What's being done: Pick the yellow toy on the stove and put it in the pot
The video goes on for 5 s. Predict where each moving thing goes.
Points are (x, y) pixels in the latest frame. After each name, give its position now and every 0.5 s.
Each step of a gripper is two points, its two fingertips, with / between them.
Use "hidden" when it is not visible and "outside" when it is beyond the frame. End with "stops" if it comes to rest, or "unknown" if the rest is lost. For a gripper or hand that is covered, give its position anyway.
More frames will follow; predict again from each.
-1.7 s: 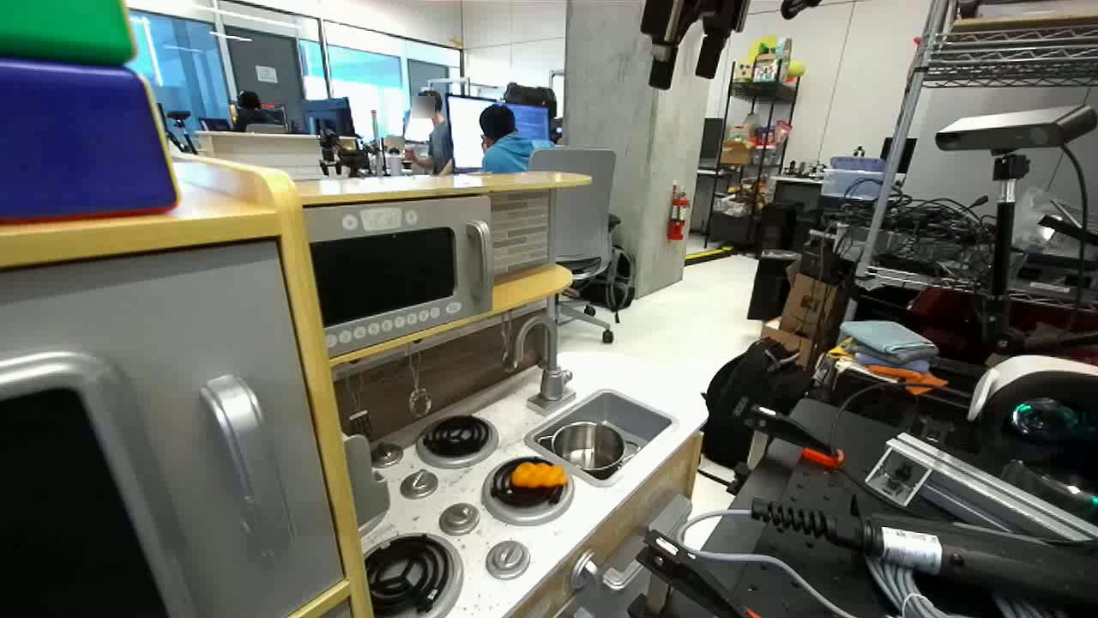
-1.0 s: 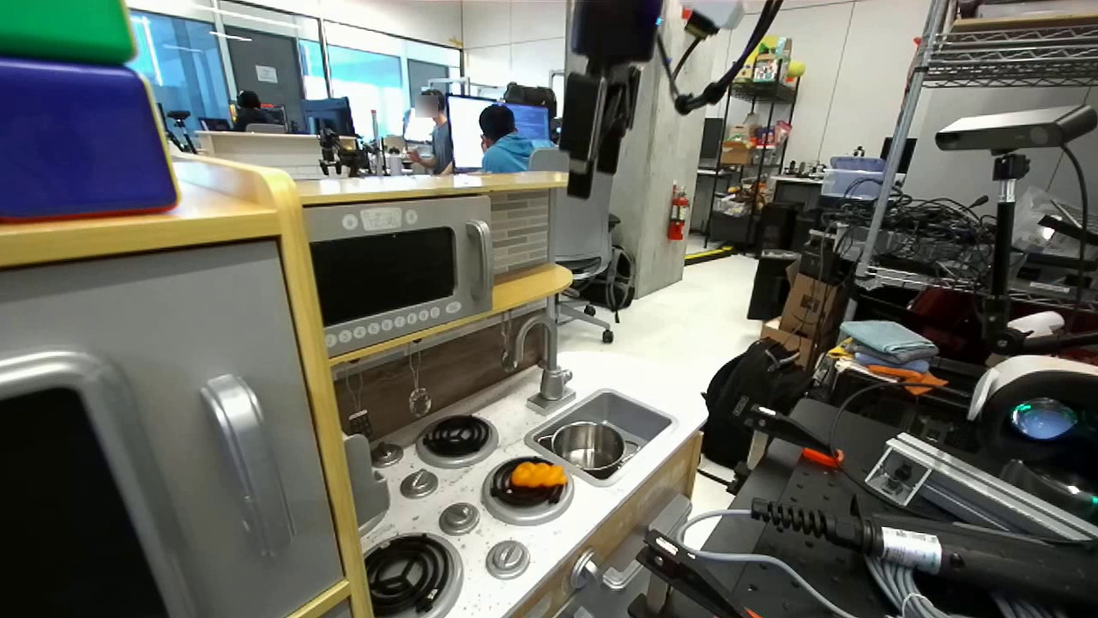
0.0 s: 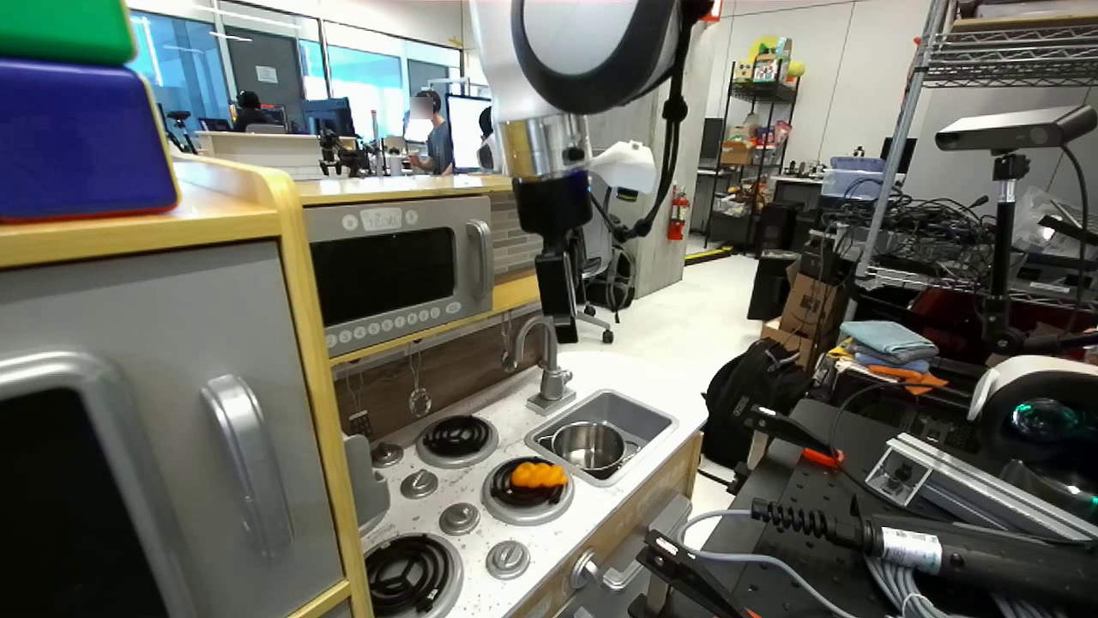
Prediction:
gripper: (576, 302)/(569, 337) (621, 363)/(611, 403) (611, 372)/(598, 412) (610, 395)/(591, 434) (620, 400)/(601, 436) (624, 399)/(605, 435) (609, 418)/(602, 457) (568, 439)/(561, 485) (567, 442)/(560, 489) (550, 460)/(537, 512) (531, 463)/(514, 516)

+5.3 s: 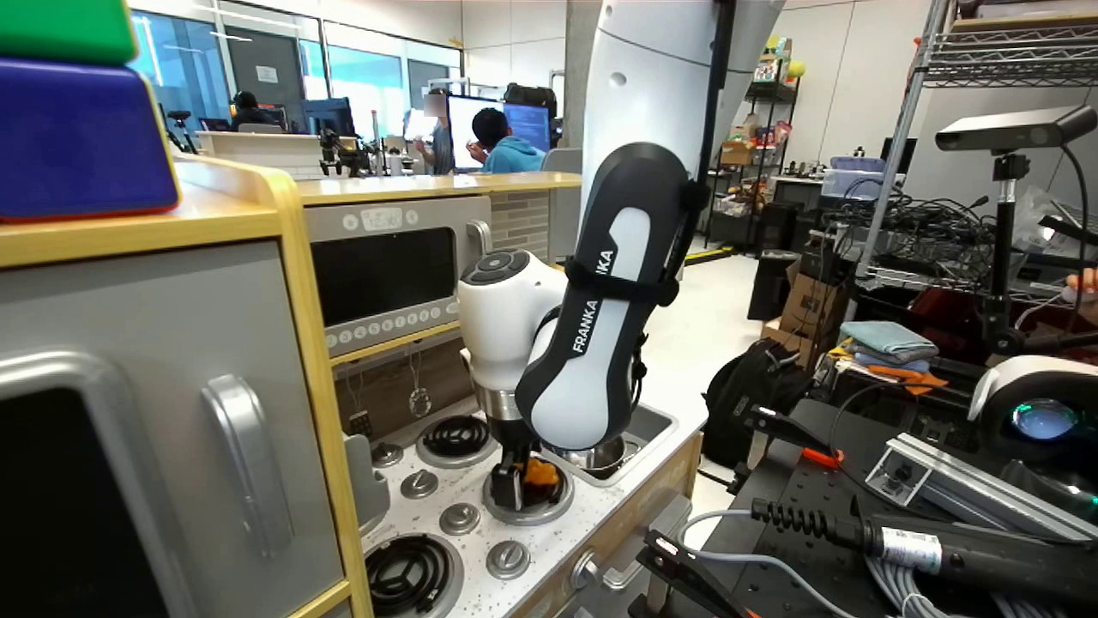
yellow-orange toy croissant: (534, 474) (532, 475) (526, 477) (536, 468) (571, 448) (577, 440) (578, 440) (586, 453) (585, 460) stops
gripper: (533, 451)/(517, 503) (549, 444)/(533, 492) (540, 478)/(534, 499) (552, 472)/(548, 485) (603, 446)/(597, 457) (594, 455)/(587, 466) (600, 446)/(593, 456) (612, 446)/(596, 468) (609, 423)/(582, 457) (613, 393)/(584, 423) (616, 366)/(588, 392)

